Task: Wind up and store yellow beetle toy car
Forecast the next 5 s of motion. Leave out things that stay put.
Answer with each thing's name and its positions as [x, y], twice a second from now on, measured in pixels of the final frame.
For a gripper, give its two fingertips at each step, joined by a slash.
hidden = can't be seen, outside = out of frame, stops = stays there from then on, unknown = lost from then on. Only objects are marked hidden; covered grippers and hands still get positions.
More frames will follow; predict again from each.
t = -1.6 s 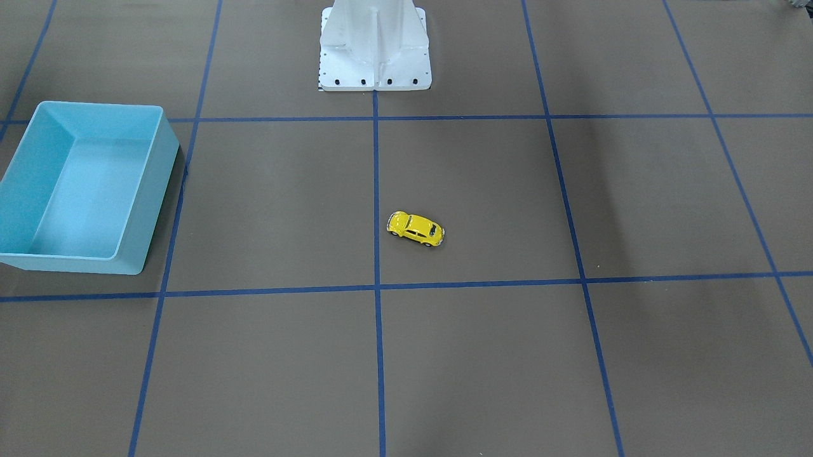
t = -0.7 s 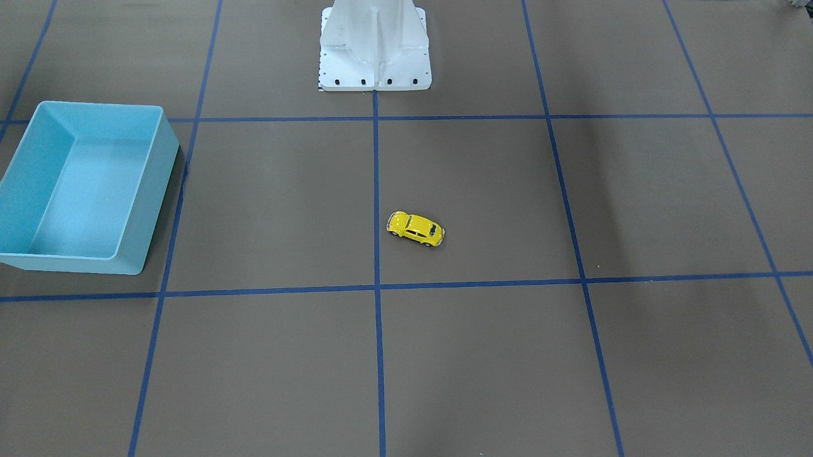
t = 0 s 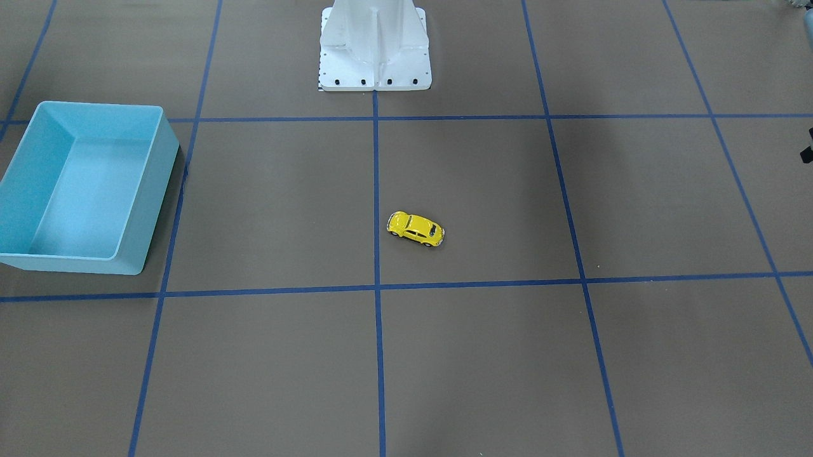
robot's left gripper: outside/[800, 162] [740, 208]/[690, 185] [585, 218]/[548, 183] [491, 217]/[467, 178] [454, 242]/[454, 202] [413, 227]/[426, 191] [403, 231]/[415, 196] [399, 240]/[411, 204] [397, 243]/[408, 208] [395, 243]/[407, 213] [393, 239]/[403, 215]

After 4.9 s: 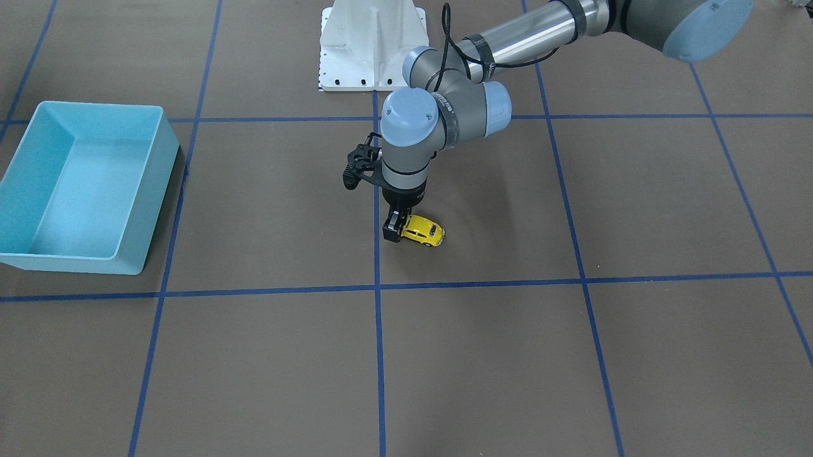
yellow beetle toy car: [415, 228] [432, 224] [448, 219] [475, 211] [511, 199] [533, 192] [531, 194] [531, 195] [534, 194] [540, 193] [544, 192]
robot's left gripper: [393, 240]/[404, 213] [393, 236]/[401, 217] [418, 235]/[421, 214] [468, 213]/[465, 192] [512, 201]/[509, 182] [516, 204]/[515, 185] [515, 206]/[513, 187] [516, 206]/[513, 187] [519, 206]/[516, 187] [525, 205]/[523, 186] [532, 204]/[529, 185]

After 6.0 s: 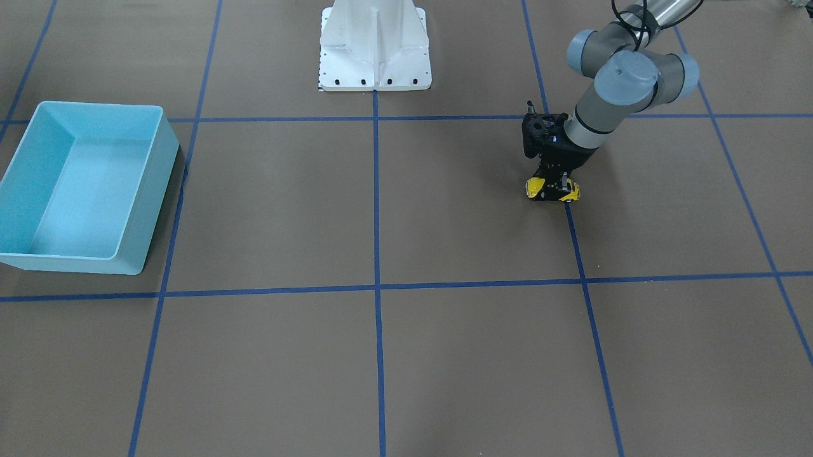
yellow beetle toy car: [553, 189] [558, 187] [562, 185] [565, 183] [568, 182] [571, 182] [529, 178] [478, 174] [435, 171] [393, 168] [384, 168]
robot's left gripper: [537, 200]/[535, 181] [542, 197]/[541, 179] [546, 195]/[544, 177] [549, 193]/[547, 175] [553, 192]/[551, 174] [555, 192]/[553, 174] [565, 200]/[561, 170] [595, 211]/[586, 176] [660, 220]/[640, 183] [742, 221]/[702, 188] outside/[768, 190]

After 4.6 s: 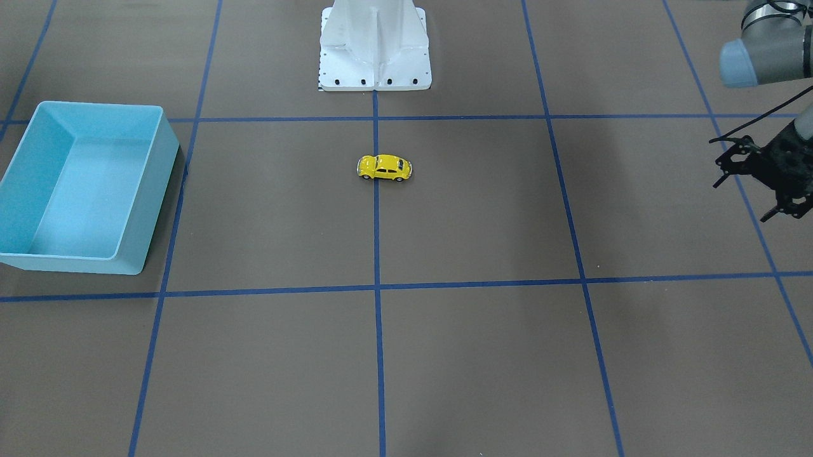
robot's left gripper: [760, 219]/[717, 188] outside/[777, 191] outside outside outside outside stops
robot's right gripper: outside outside outside outside [136, 189]/[83, 224] [243, 158]/[209, 198] [297, 127]/[279, 167] [354, 118]/[341, 155] [372, 118]/[361, 154] [381, 146]/[372, 180] [391, 154]/[382, 189]

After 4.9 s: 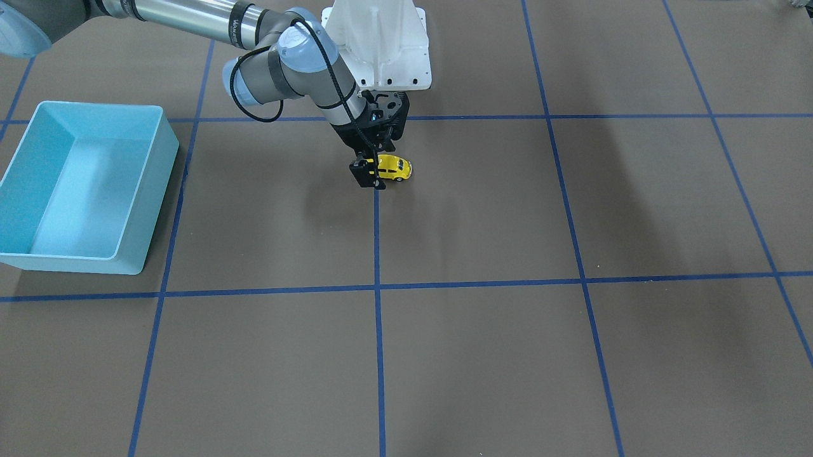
yellow beetle toy car: [384, 168] [384, 168] [386, 165] [388, 162] [354, 157] [277, 151] [172, 150] [88, 154] [76, 176] [70, 195] [84, 198]
robot's right gripper: [390, 154]/[382, 189] [394, 151]/[386, 185] [395, 149]/[388, 181] [395, 160]/[391, 176] [392, 144]/[387, 162] [289, 143]/[278, 165] [150, 135]/[137, 158] [97, 146]/[87, 168] [83, 172]/[74, 193] [80, 186]/[71, 207] [95, 188]/[88, 209]

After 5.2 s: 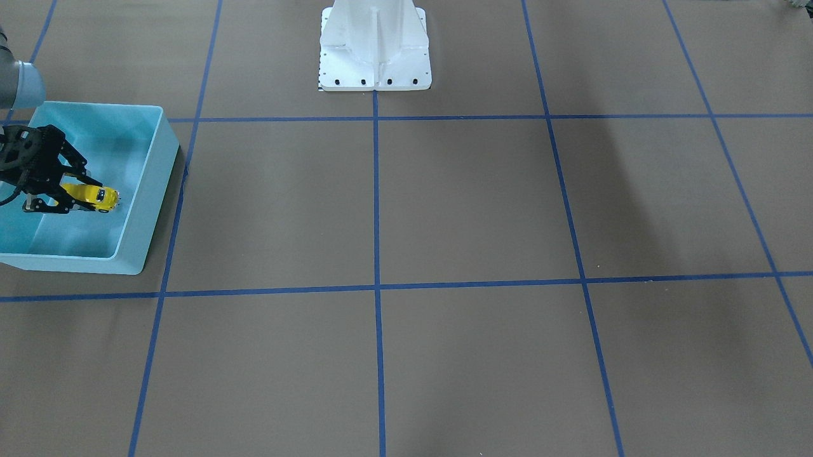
robot's right gripper: [99, 188]/[92, 208] [103, 181]/[92, 211] [93, 161]/[70, 204] [30, 164]/outside outside outside outside outside outside stops

